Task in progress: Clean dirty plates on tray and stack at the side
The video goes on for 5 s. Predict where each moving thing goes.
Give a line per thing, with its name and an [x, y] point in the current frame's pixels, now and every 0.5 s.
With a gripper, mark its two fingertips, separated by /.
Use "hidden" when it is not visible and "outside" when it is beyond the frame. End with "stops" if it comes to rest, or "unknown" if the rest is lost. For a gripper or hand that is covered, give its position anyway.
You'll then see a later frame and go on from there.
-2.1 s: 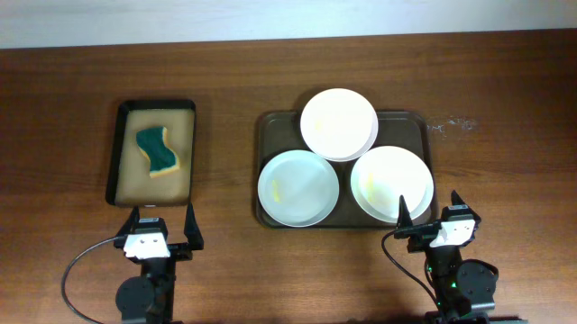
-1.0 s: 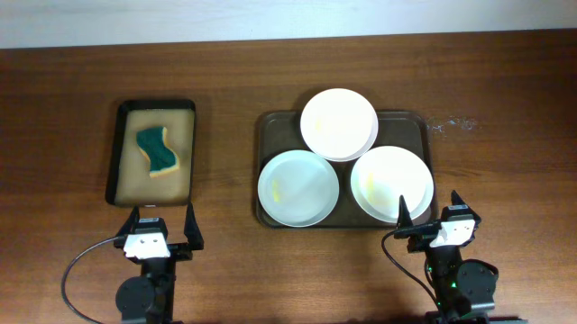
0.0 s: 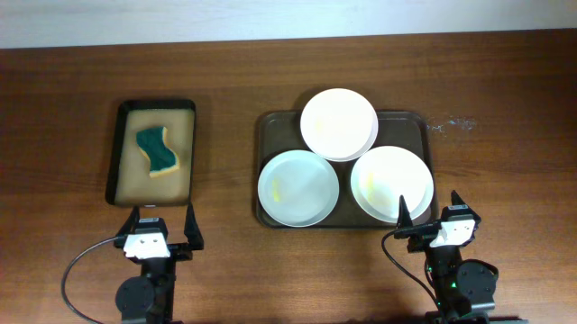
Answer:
green and yellow sponge: [158, 150] [158, 150] [158, 150] [158, 150] [158, 151] [159, 152] [159, 154] [160, 154] [160, 154] [158, 154] [150, 128]
robot's left gripper: [140, 208]/[188, 203] [213, 216]/[250, 266] [173, 180]/[224, 215] [140, 113]/[189, 107] [131, 136]/[171, 118] [143, 160]/[178, 145] [165, 168]/[165, 168] [147, 156]/[180, 142] [145, 165]/[182, 150] [159, 162]/[162, 161] [145, 135]/[145, 134]

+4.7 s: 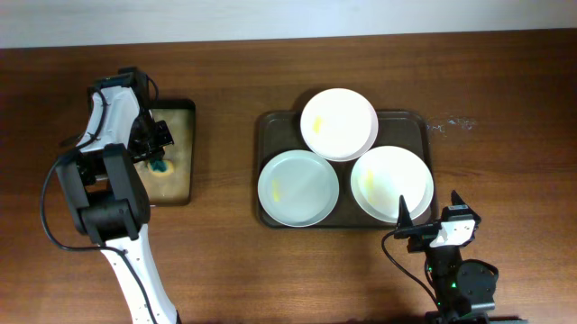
green and yellow sponge: [158, 154] [146, 115] [157, 140] [153, 136] [176, 135] [216, 136] [257, 136] [286, 165] [293, 184] stops
robot's left gripper: [159, 162]/[160, 162] [141, 115]/[141, 115] [159, 147]/[159, 147] [161, 149]/[161, 149] [159, 155]/[159, 155] [164, 163]/[164, 163] [208, 103]/[208, 103] [299, 187]/[299, 187] [292, 185]/[292, 185] stops
robot's right gripper: [403, 197]/[451, 192] [403, 197]/[451, 192] [403, 197]/[451, 192] [403, 197]/[451, 192] [403, 197]/[451, 192] [403, 197]/[451, 192] [403, 197]/[451, 192] [403, 197]/[451, 192] [373, 227]/[410, 190] [382, 172]/[422, 159] [352, 155]/[375, 161]

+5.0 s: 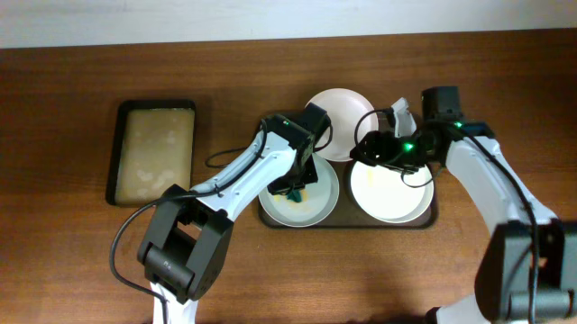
green and yellow sponge: [293, 184] [294, 184] [303, 192] [305, 195] [285, 179] [293, 165] [285, 186] [264, 159] [227, 152] [202, 157] [198, 158]
light blue plate: [298, 188] [298, 188] [300, 188] [300, 187] [300, 186] [299, 188] [299, 189] [304, 176] [322, 164] [331, 143] [320, 132]
robot's left gripper: [291, 186]/[291, 186] [293, 187]/[293, 187] [297, 193]/[303, 191] [297, 195]/[307, 193] [282, 191]/[282, 191] [286, 170]/[286, 170] [276, 187]/[276, 187] [259, 166]/[259, 166] [225, 152]/[225, 152] [193, 157]/[193, 157] [193, 159]/[193, 159]
robot's right gripper: [352, 155]/[375, 161] [330, 167]/[342, 166] [331, 175]/[334, 175] [332, 177]/[334, 177] [334, 181]/[334, 181] [334, 183]/[334, 183] [335, 184]/[335, 184] [335, 172]/[336, 172] [368, 146]/[368, 146] [348, 117]/[348, 117] [347, 123]/[347, 123]

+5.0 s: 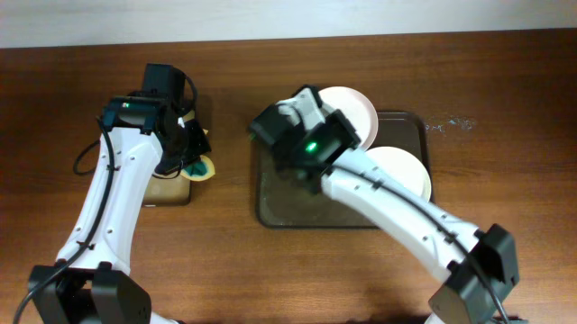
green and yellow sponge: [198, 158] [198, 159] [198, 158] [198, 157] [203, 156] [209, 153] [232, 150] [255, 154] [266, 157] [272, 156] [286, 152]
light blue plate: [320, 132] [436, 118] [461, 130] [471, 136] stops
pale pink plate: [339, 122] [339, 122] [339, 122] [339, 122] [339, 122] [323, 138] [312, 158] [310, 165] [307, 164] [303, 163] [300, 164]
robot's left gripper: [193, 159]/[193, 159] [193, 160]/[193, 160] [193, 159]/[193, 159] [193, 157]/[193, 157] [193, 157]/[193, 157] [206, 154]/[206, 154] [227, 147]/[227, 147] [252, 152]/[252, 152] [286, 156]/[286, 156] [297, 167]/[297, 167] [274, 138]/[274, 138]
robot's right gripper: [347, 123]/[347, 123] [481, 130]/[482, 130] [512, 147]/[514, 149] [418, 112]/[435, 121] [364, 110]/[384, 112] [355, 129]/[355, 129] [339, 160]/[355, 159] [345, 159]/[352, 158] [343, 159]/[344, 159] [343, 158]/[343, 158] [338, 160]/[338, 160]

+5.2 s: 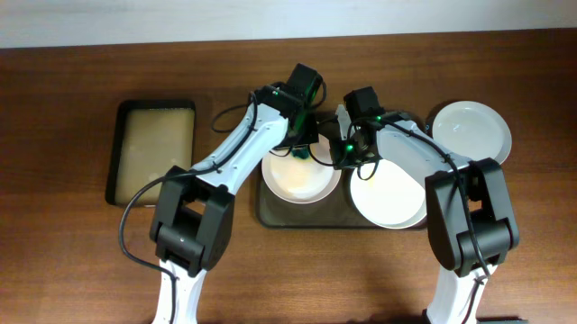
green and yellow sponge: [302, 145] [278, 158] [236, 149] [192, 151] [190, 152] [205, 149] [227, 151] [249, 152] [270, 154] stops
pale pink plate: [301, 167] [296, 169] [316, 148] [338, 108] [357, 110] [416, 118] [441, 122] [457, 128] [472, 134] stops
robot's left gripper: [300, 140]/[300, 140] [270, 162]/[270, 162] [237, 134]/[237, 134] [187, 150]/[187, 150] [184, 151]/[184, 151] [200, 147]/[200, 147] [262, 150]/[262, 150] [270, 150]/[270, 150] stops
robot's right gripper: [338, 160]/[338, 160] [338, 159]/[338, 159] [358, 131]/[359, 131] [362, 90]/[362, 90] [367, 96]/[367, 96] [452, 125]/[452, 125] [516, 146]/[516, 147] [456, 140]/[478, 159] [419, 185]/[433, 187] [429, 197]/[434, 197] [419, 192]/[419, 192]

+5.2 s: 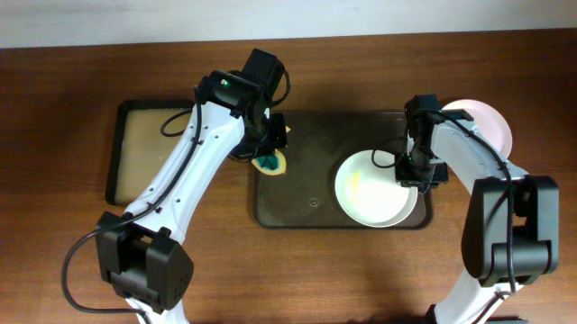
green and yellow sponge: [270, 154] [276, 153] [296, 158] [300, 163] [310, 167] [311, 169] [311, 170] [312, 172] [248, 163] [185, 154] [134, 147]
cream white plate: [376, 188] [363, 184] [330, 184] [325, 185] [325, 183] [323, 182] [322, 182] [320, 182] [327, 157] [335, 133] [341, 113]
robot's left gripper: [269, 150]/[269, 150] [271, 149]/[271, 149] [298, 149]/[298, 149] [297, 161]/[297, 161] [307, 163]/[307, 163] [308, 176]/[308, 176] [274, 150]/[274, 150] [314, 171]/[314, 171] [253, 163]/[253, 163] [173, 129]/[173, 129] [129, 150]/[129, 150]
robot's right gripper: [406, 185]/[419, 185] [396, 185]/[404, 186] [364, 182]/[364, 182] [360, 189]/[370, 190] [362, 187]/[362, 187] [361, 186]/[362, 186] [359, 187]/[359, 187] [359, 186]/[359, 186] [354, 184]/[354, 184] [381, 135]/[382, 135] [361, 95]/[361, 95]

